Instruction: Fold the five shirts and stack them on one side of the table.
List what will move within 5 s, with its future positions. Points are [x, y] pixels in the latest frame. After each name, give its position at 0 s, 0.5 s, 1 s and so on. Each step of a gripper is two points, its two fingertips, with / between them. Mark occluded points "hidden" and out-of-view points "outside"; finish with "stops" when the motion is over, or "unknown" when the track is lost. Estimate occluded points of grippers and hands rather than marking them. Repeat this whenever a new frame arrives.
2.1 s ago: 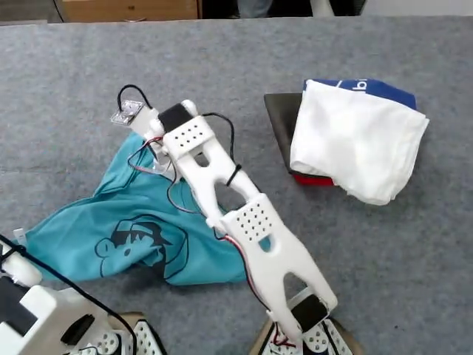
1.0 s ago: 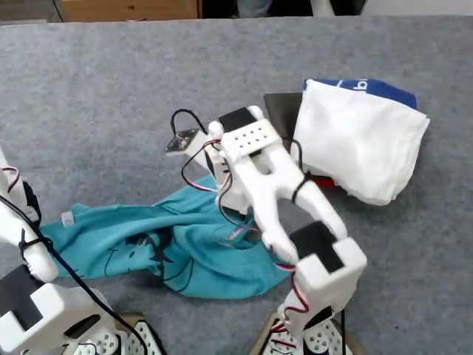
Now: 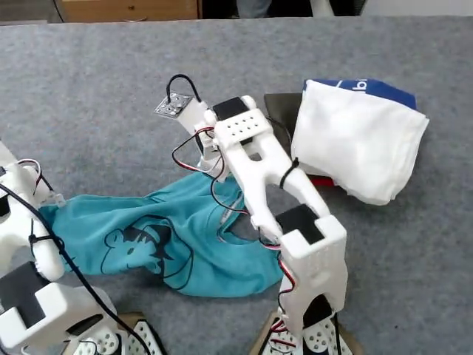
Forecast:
teal printed T-shirt: [167, 236] [167, 236] [167, 236] [167, 236] [167, 236] [167, 236] [167, 235] [167, 234] [163, 226] [156, 214] [161, 221]
right gripper: [216, 180]/[229, 172] [216, 181]/[229, 173] [217, 183]/[230, 175] [215, 183]/[228, 175] [213, 183]/[226, 175] [209, 175]/[221, 168] [209, 175]/[218, 170] [209, 175]/[215, 171] [190, 154]/[195, 151] [167, 134]/[172, 130] [198, 174]/[203, 171]

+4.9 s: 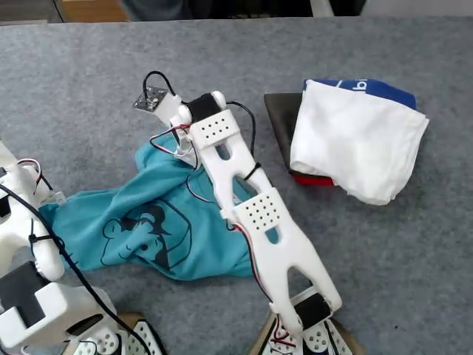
teal printed T-shirt: [159, 216] [168, 243] stops
right gripper: [190, 163]/[195, 159] [228, 220]/[234, 217] [240, 214]/[249, 210] [236, 189]/[249, 183] [221, 182]/[235, 177] [225, 193]/[240, 187] [230, 195]/[244, 189] [231, 184]/[246, 180] [230, 180]/[245, 176] [220, 188]/[235, 183] [226, 185]/[241, 182]

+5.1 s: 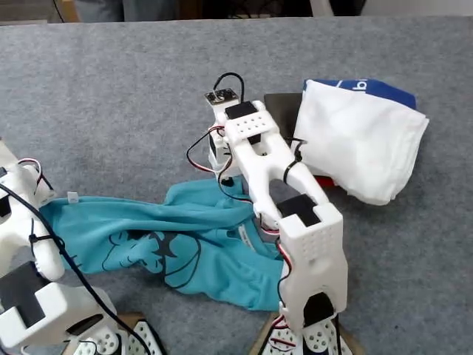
teal printed T-shirt: [169, 241] [169, 241] [170, 240] [177, 207] [195, 187] [220, 191] [176, 165] [150, 132] [158, 152] [160, 169] [160, 172]
left gripper: [44, 213]/[40, 215] [44, 213]/[40, 215] [47, 212]/[43, 214] [45, 166]/[39, 169] [30, 167]/[25, 171] [12, 221]/[7, 225] [3, 163]/[0, 167] [12, 95]/[7, 99] [37, 128]/[32, 132] [57, 191]/[52, 194] [55, 191]/[50, 194]
right gripper: [227, 185]/[242, 181] [220, 188]/[235, 183] [226, 185]/[235, 182] [242, 119]/[249, 116] [296, 54]/[311, 51] [374, 17]/[401, 17] [327, 3]/[345, 1] [248, 8]/[257, 4] [239, 58]/[246, 54] [242, 117]/[249, 113] [252, 146]/[258, 142]

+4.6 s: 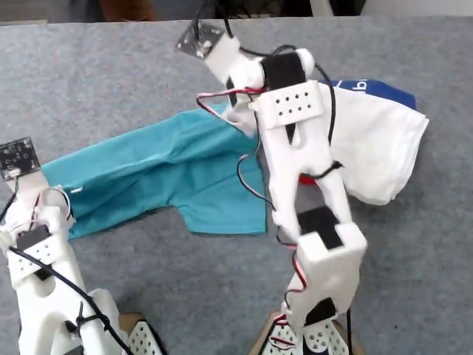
left gripper: [61, 204]/[55, 207] [54, 188]/[49, 191] [51, 182]/[45, 185] [60, 218]/[55, 221] [57, 230]/[49, 233] [47, 225]/[34, 229] [37, 220]/[18, 226] [76, 191]/[58, 201] [72, 186]/[55, 197] [68, 185]/[50, 196] [63, 183]/[46, 195]
right gripper: [242, 129]/[249, 125] [254, 150]/[260, 146] [263, 171]/[269, 168] [260, 192]/[266, 188] [251, 196]/[259, 191] [238, 189]/[248, 182] [224, 182]/[238, 173] [206, 212]/[221, 202] [223, 214]/[238, 204] [229, 173]/[244, 165] [234, 133]/[251, 126]

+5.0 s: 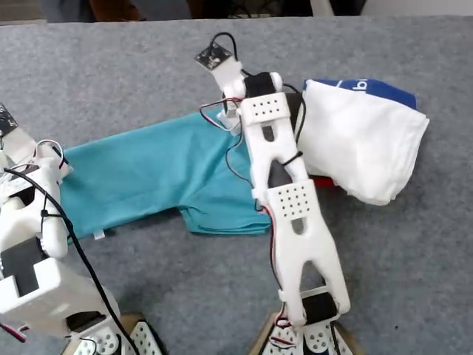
teal printed T-shirt: [155, 176] [155, 176] [155, 176] [155, 176] [154, 175] [153, 173] [151, 172] [149, 170] stops
right gripper: [234, 133]/[251, 126] [233, 169]/[246, 159] [232, 204]/[242, 191] [231, 240]/[238, 223] [227, 225]/[233, 212] [224, 210]/[227, 201] [218, 192]/[220, 186] [203, 161]/[205, 155] [205, 151]/[209, 141] [197, 163]/[204, 149] [184, 166]/[192, 153]

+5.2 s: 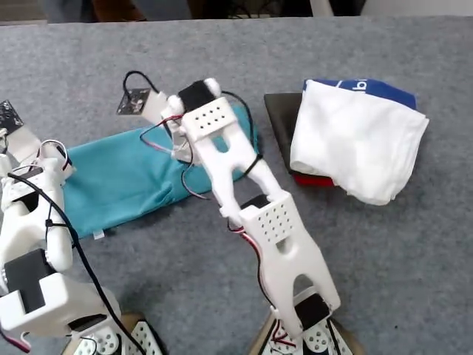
teal printed T-shirt: [148, 169] [148, 169] [142, 171] [112, 181] [107, 181] [134, 173] [148, 168] [150, 168] stops
left gripper: [66, 181]/[49, 194] [47, 190]/[31, 207] [46, 201]/[38, 207] [17, 211]/[13, 214] [35, 196]/[32, 199] [118, 158]/[113, 159] [172, 137]/[166, 137] [150, 120]/[137, 121] [72, 162]/[55, 170] [51, 218]/[35, 230] [62, 232]/[46, 244]
right gripper: [186, 161]/[195, 149] [201, 151]/[212, 140] [208, 155]/[220, 144] [216, 154]/[228, 142] [235, 144]/[247, 133] [261, 134]/[274, 123] [283, 124]/[297, 113] [280, 126]/[295, 116] [202, 152]/[214, 138] [149, 167]/[160, 151] [168, 158]/[176, 149]

